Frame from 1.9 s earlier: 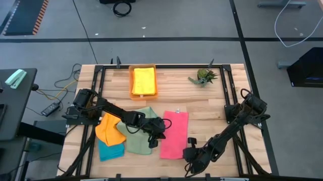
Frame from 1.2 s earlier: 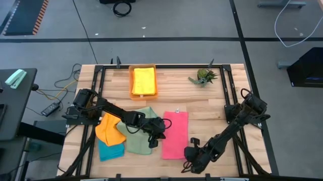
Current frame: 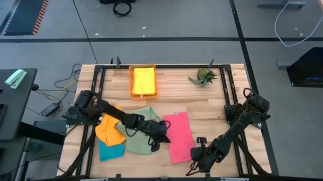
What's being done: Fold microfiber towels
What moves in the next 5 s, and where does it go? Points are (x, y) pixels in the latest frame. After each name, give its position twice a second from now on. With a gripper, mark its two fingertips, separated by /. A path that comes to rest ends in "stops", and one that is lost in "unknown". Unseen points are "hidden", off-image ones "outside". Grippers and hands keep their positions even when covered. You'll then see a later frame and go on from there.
robot's left gripper: (170, 141)/(170, 142) (174, 149)/(174, 149) (174, 147)/(174, 148) (173, 149)/(173, 149) (174, 155)/(174, 156) (173, 157)/(171, 161) (171, 158)/(167, 164) (170, 155)/(168, 159) (171, 154)/(171, 155) (171, 153)/(171, 153) (173, 136)/(173, 136)
robot's right gripper: (196, 157)/(196, 156) (197, 157)/(197, 156) (200, 160)/(199, 154) (197, 162)/(194, 155) (197, 158)/(196, 154) (190, 152)/(190, 152) (189, 151)/(189, 151) (189, 152)/(189, 152) (191, 151)/(191, 151) (198, 149)/(198, 149) (195, 139)/(195, 139)

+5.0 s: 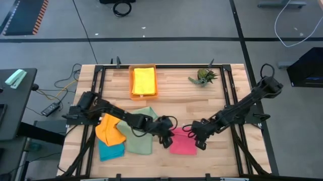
pink towel: (183, 141) (183, 139) (183, 136) (183, 136) (183, 136) (183, 134) (183, 130) (182, 129) (182, 132) (183, 140) (182, 140)
robot's left gripper: (173, 136)/(173, 136) (172, 133)/(172, 133) (172, 129)/(172, 130) (172, 119)/(174, 122) (172, 132)/(172, 133) (172, 129)/(172, 130) (174, 122)/(174, 123) (172, 125)/(172, 125) (169, 132)/(169, 132) (174, 129)/(174, 130) (172, 135)/(173, 135)
robot's right gripper: (195, 139)/(195, 139) (191, 131)/(191, 131) (191, 128)/(191, 127) (192, 125)/(193, 123) (191, 130)/(191, 130) (189, 121)/(189, 121) (189, 115)/(189, 114) (194, 133)/(194, 133) (195, 123)/(196, 123) (195, 122)/(195, 122) (192, 146)/(192, 146)

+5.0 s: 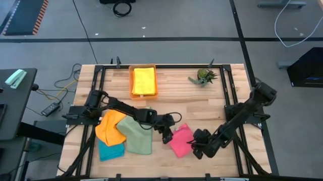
pink towel: (182, 140) (182, 136) (183, 134) (184, 134) (184, 134) (184, 134) (184, 134) (183, 133) (175, 117) (165, 97) (147, 83)
robot's left gripper: (172, 135)/(173, 135) (171, 136)/(171, 136) (173, 123)/(174, 124) (172, 124)/(177, 129) (171, 122)/(177, 127) (172, 125)/(178, 129) (174, 130)/(177, 133) (176, 130)/(176, 131) (175, 116)/(176, 116) (158, 95)/(159, 95) (139, 81)/(140, 81)
robot's right gripper: (192, 146)/(192, 146) (191, 135)/(191, 135) (197, 127)/(197, 127) (200, 138)/(202, 137) (199, 135)/(203, 135) (195, 134)/(199, 134) (193, 131)/(197, 130) (194, 127)/(194, 127) (187, 115)/(187, 115) (174, 88)/(174, 88) (152, 75)/(152, 75)

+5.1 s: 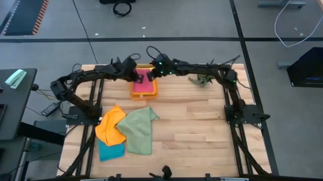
robot's left gripper: (137, 79)/(137, 79) (137, 79)/(138, 79) (136, 77)/(138, 78) (134, 79)/(136, 79) (139, 72)/(140, 73) (137, 75)/(137, 75) (143, 81)/(143, 81) (140, 118)/(140, 123) (150, 153)/(148, 161) (152, 153)/(153, 160) (150, 153)/(151, 159)
robot's right gripper: (149, 74)/(149, 74) (151, 71)/(151, 71) (152, 72)/(154, 72) (157, 67)/(161, 65) (159, 77)/(162, 73) (171, 84)/(174, 80) (176, 93)/(179, 90) (180, 112)/(182, 108) (181, 121)/(182, 116) stops

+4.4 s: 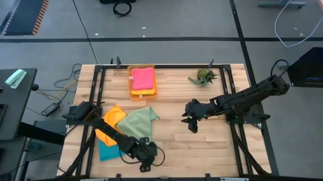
pale green towel: (138, 130) (138, 130) (138, 130) (138, 130) (138, 128) (140, 126) (145, 123) (149, 121) (158, 103) (167, 91) (169, 114)
robot's left gripper: (152, 154)/(152, 160) (152, 156)/(152, 162) (150, 150)/(151, 156) (150, 152)/(150, 152) (149, 150)/(149, 150) (141, 139)/(141, 139) (130, 132)/(130, 132) (125, 116)/(125, 117) (120, 96)/(121, 97) (135, 82)/(135, 83) (145, 135)/(145, 136)
robot's right gripper: (181, 121)/(182, 116) (182, 121)/(182, 116) (182, 121)/(182, 116) (181, 120)/(182, 115) (167, 124)/(169, 120) (155, 122)/(158, 120) (154, 124)/(154, 123) (177, 107)/(177, 107) (202, 89)/(202, 89) (205, 72)/(205, 72) (205, 134)/(205, 134)

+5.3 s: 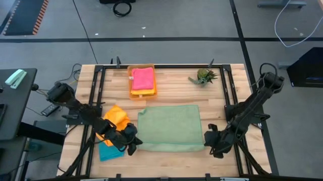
pale green towel: (170, 128) (170, 127) (170, 122) (170, 119) (170, 119) (172, 118) (179, 121) stops
robot's left gripper: (143, 143)/(143, 143) (143, 142)/(143, 142) (140, 116)/(140, 116) (141, 110)/(141, 110) (142, 111)/(144, 114) (147, 129)/(147, 129) (164, 140)/(164, 141) (153, 132)/(153, 133) (148, 139)/(148, 139) (151, 137)/(151, 137) (152, 132)/(152, 132)
robot's right gripper: (205, 145)/(205, 145) (202, 142)/(202, 142) (203, 116)/(203, 115) (199, 106)/(199, 106) (197, 108)/(199, 105) (196, 124)/(196, 124) (200, 112)/(200, 112) (183, 124)/(183, 124) (164, 143)/(164, 143) (166, 147)/(166, 147) (166, 147)/(167, 147)

